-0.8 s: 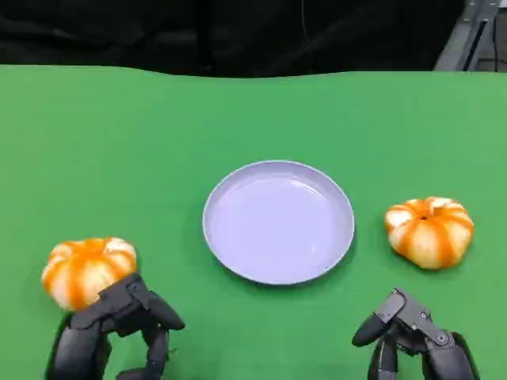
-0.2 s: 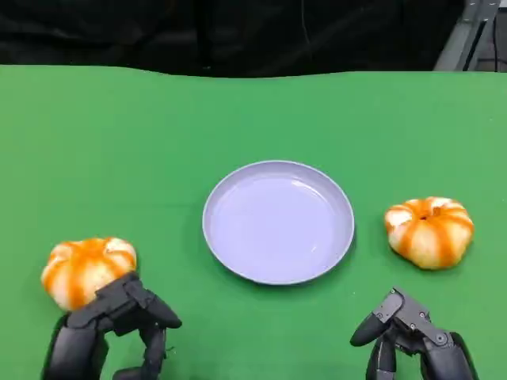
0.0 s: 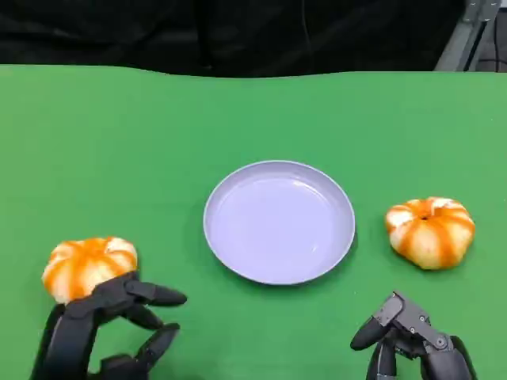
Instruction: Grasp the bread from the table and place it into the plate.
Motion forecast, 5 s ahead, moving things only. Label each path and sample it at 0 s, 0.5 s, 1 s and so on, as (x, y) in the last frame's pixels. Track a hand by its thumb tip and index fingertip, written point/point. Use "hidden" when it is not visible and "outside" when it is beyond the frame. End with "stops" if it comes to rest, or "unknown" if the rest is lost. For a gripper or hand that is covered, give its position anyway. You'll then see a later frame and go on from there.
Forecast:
orange-striped bread roll: (90, 274) (90, 274) (90, 274) (91, 270) (117, 256) (177, 233) (238, 210) (264, 224) (266, 241) stops
left robot hand: (177, 326)/(185, 298) (136, 325)/(129, 276) (111, 313)/(105, 262) (108, 294)/(106, 253) (139, 275)/(136, 238) (191, 255)/(199, 216) (242, 236)/(262, 193) (273, 235)/(299, 177) (268, 250)/(282, 168) (219, 267)/(229, 212) (169, 293)/(187, 277)
right robot hand: (386, 339)/(353, 347) (382, 339)/(348, 348) (381, 338)/(347, 348) (382, 339)/(348, 349) (382, 341)/(348, 351) (380, 338)/(346, 347) (378, 334)/(344, 343) stops

